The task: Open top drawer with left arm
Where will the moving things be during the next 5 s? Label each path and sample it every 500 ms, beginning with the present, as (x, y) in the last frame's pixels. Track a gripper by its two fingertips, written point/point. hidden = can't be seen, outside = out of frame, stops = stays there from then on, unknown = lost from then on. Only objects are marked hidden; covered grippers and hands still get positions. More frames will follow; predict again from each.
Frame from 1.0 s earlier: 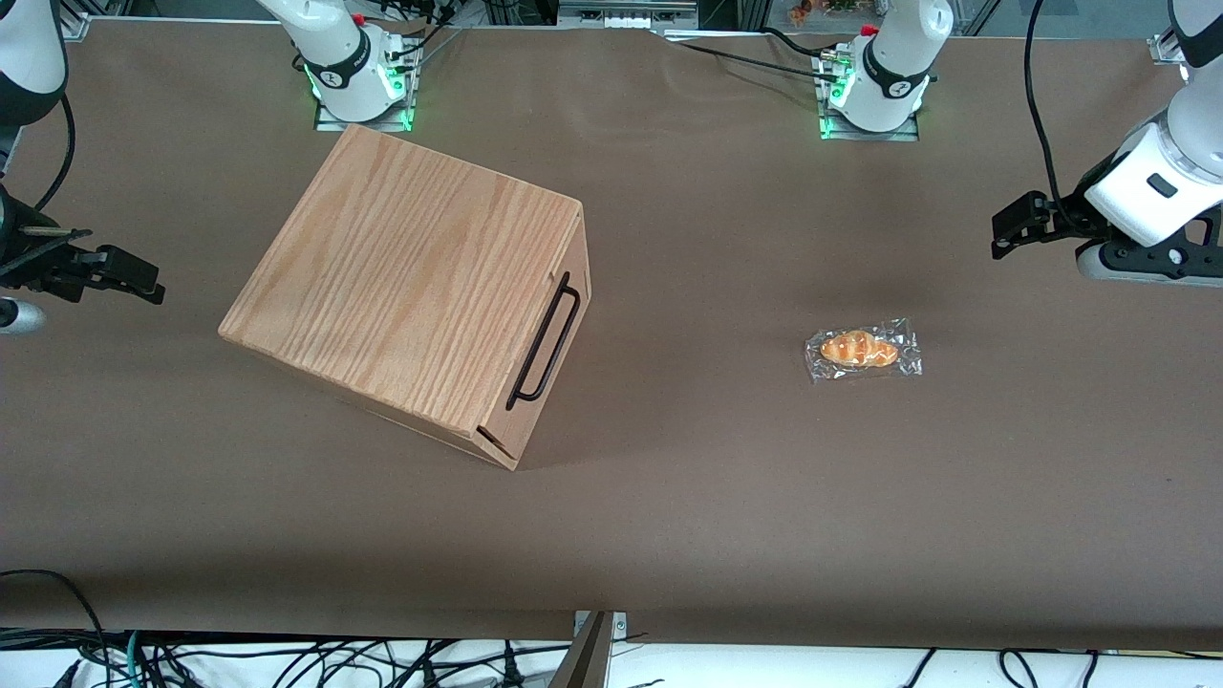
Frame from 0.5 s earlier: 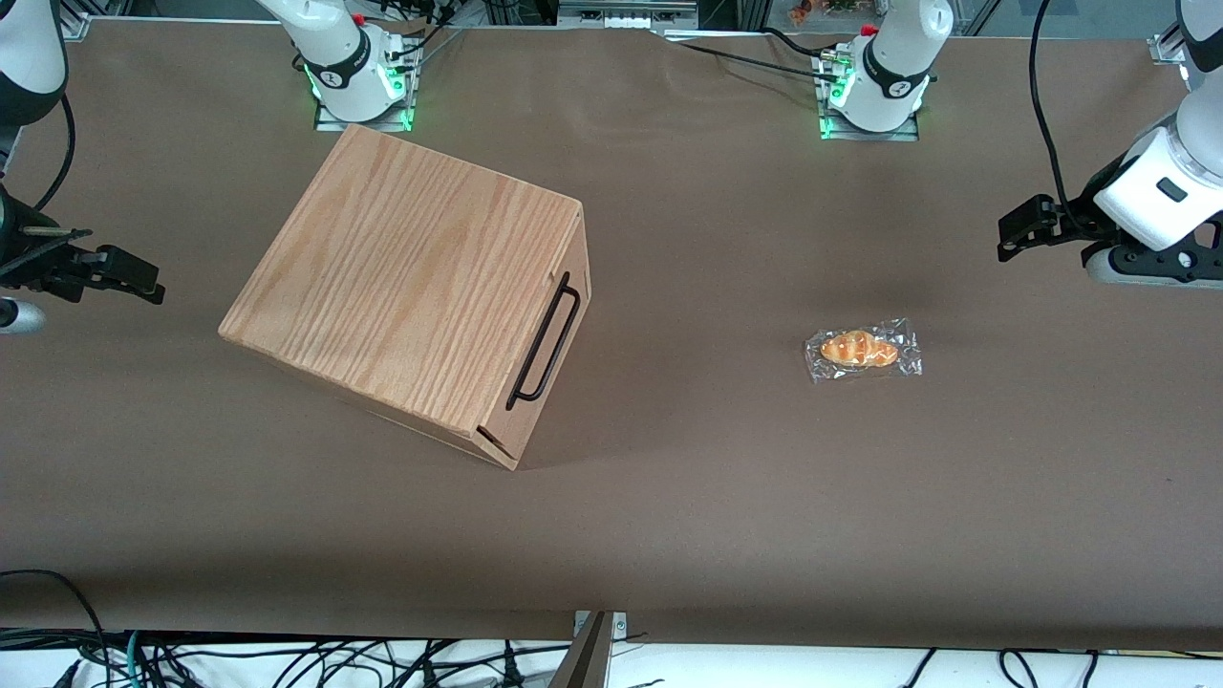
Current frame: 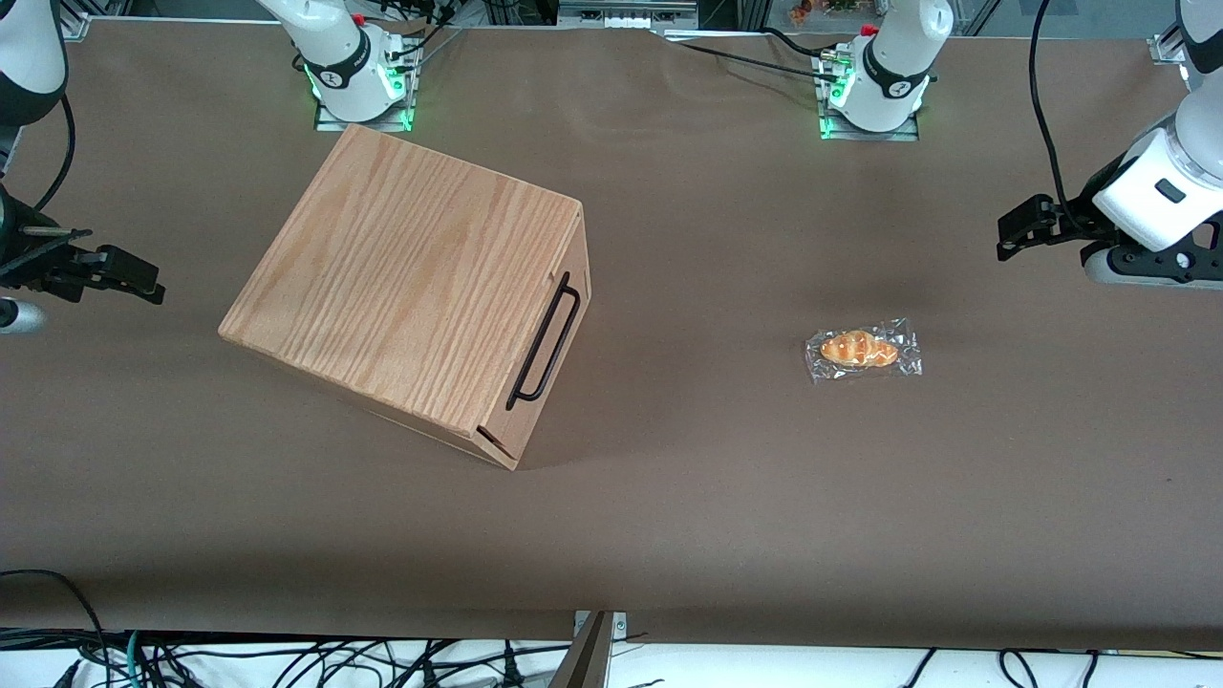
gripper: (1003, 253)/(1081, 257) (1002, 253)/(1080, 257) (1000, 252)/(1078, 256) (915, 246)/(983, 260) (781, 283)/(841, 309) (618, 302)/(679, 323) (586, 313)/(645, 333) (571, 318)/(630, 339) (557, 327)/(614, 348) (548, 334)/(604, 355) (553, 340)/(608, 361)

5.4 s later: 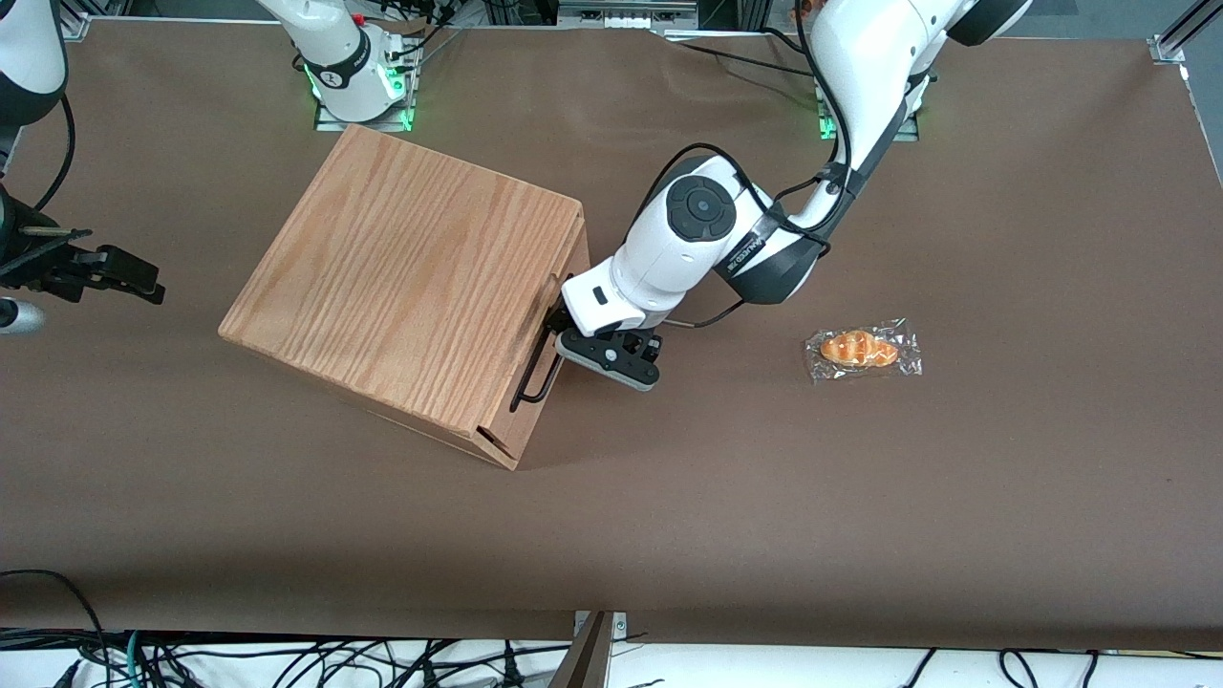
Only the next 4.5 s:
wooden top drawer with black handle: (453, 310) (494, 324) (540, 340) (589, 357) stops
gripper: (559, 344)/(614, 368) (585, 353)/(639, 380) (645, 376)/(699, 403) (698, 394)/(753, 420) (702, 392)/(756, 417) (699, 364)/(752, 387) (770, 328)/(829, 352) (932, 293)/(1006, 308) (991, 292)/(1071, 300) (1004, 278)/(1083, 287)

